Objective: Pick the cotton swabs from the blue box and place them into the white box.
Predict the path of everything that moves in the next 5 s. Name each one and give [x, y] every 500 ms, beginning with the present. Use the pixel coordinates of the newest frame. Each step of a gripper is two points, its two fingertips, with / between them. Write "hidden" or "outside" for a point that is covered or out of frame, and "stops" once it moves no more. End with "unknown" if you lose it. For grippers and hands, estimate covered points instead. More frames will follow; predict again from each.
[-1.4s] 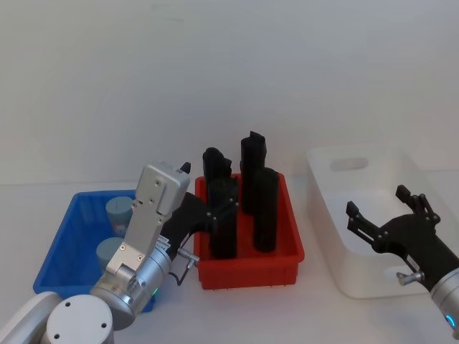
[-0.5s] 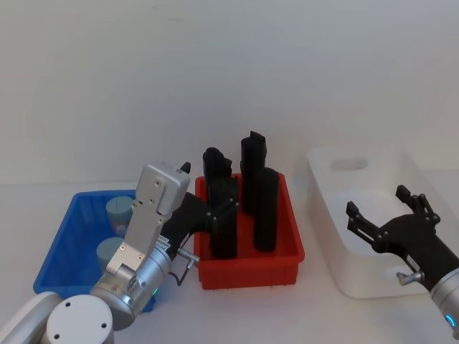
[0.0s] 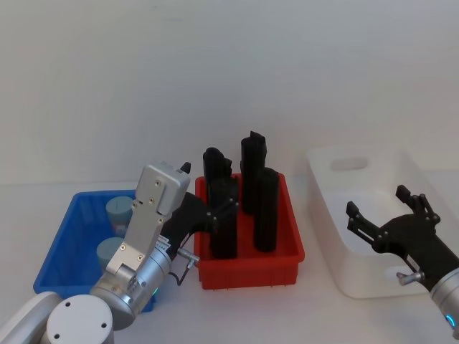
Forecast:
robot's right gripper: [351, 207]/[399, 192] [351, 207]/[399, 192] [351, 207]/[399, 192] [351, 207]/[399, 192] [341, 205]/[387, 189] [305, 201]/[347, 183] [281, 202]/[320, 181] [268, 200]/[306, 180] [263, 198]/[302, 181] [257, 198]/[295, 182] [251, 195]/[289, 180]

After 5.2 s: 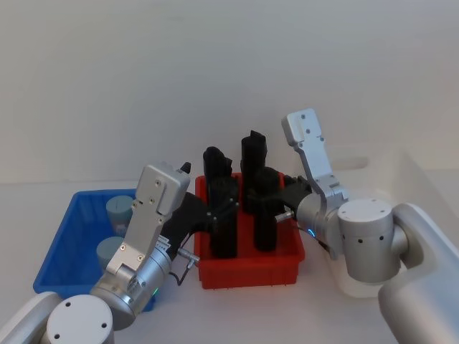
black bag roll: [266, 210] [267, 208] [268, 199] [298, 149] [328, 99] [364, 111] [391, 148] [401, 196] [405, 207] stops
robot's left gripper: [188, 170]/[234, 192] [188, 170]/[234, 192] [188, 170]/[234, 192] [188, 170]/[234, 192] [188, 170]/[234, 192] [188, 170]/[234, 192] [188, 170]/[234, 192] [188, 170]/[234, 192] [188, 170]/[234, 192] [188, 170]/[234, 192] [177, 171]/[223, 193]
robot's right gripper: [253, 193]/[286, 181] [260, 190]/[278, 183] [261, 180]/[276, 175] [272, 126]/[287, 123] [323, 73]/[340, 71] [380, 81]/[399, 80] [377, 125]/[396, 124] [362, 142]/[401, 137] [357, 148]/[403, 142] stops

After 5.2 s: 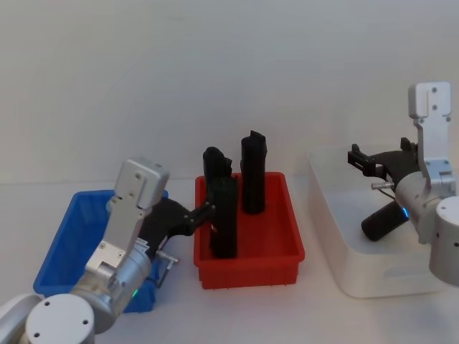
robot's left gripper: [161, 178]/[208, 198] [131, 203]/[177, 220] [110, 218]/[155, 234] [87, 230]/[132, 243] [83, 236]/[127, 247] [93, 234]/[134, 246] [96, 239]/[136, 251] [93, 242]/[134, 255] [93, 246]/[133, 259] [101, 249]/[128, 257] [101, 249]/[128, 257]

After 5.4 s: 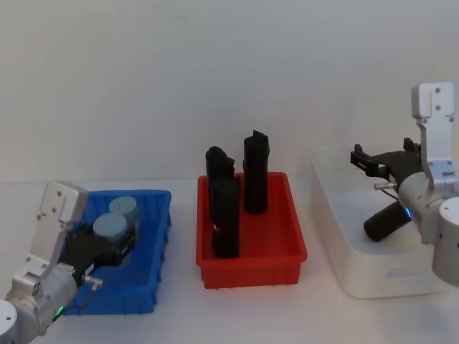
cotton swab jar with blue lid: [113, 239] [118, 188] [149, 128] [205, 107] [249, 95] [266, 101] [270, 109] [271, 113] [271, 117] [270, 119] [268, 120]
robot's left gripper: [100, 226]/[128, 235] [104, 171]/[135, 183] [141, 108]/[174, 124] [203, 78]/[236, 99] [245, 74]/[277, 96] [263, 80]/[293, 102] [265, 88]/[295, 110] [265, 92]/[294, 114] [263, 96]/[292, 117] stops
robot's right gripper: [357, 150]/[403, 143] [356, 150]/[402, 143] [335, 146]/[380, 136] [306, 144]/[350, 129] [286, 148]/[328, 127] [265, 159]/[304, 127] [265, 158]/[302, 122] [262, 155]/[299, 118] [257, 155]/[294, 117] [253, 148]/[291, 111] [257, 138]/[282, 115]

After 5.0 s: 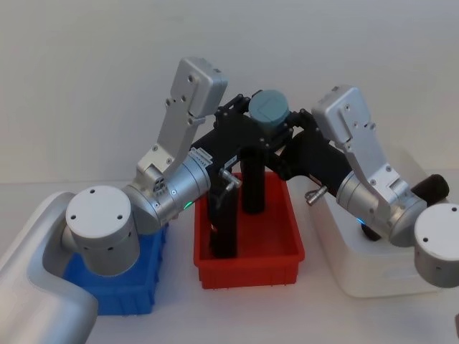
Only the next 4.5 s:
cotton swab jar with blue lid: [268, 120] [268, 119] [277, 122] [302, 129] [338, 139] [349, 188] [344, 217] stops
robot's right gripper: [257, 138]/[282, 115] [256, 138]/[282, 114] [262, 139]/[288, 116] [290, 144]/[317, 125] [322, 152]/[351, 139] [353, 162]/[393, 157] [376, 174]/[424, 176] [383, 178]/[431, 183] [384, 159]/[434, 165] [385, 136]/[439, 141]

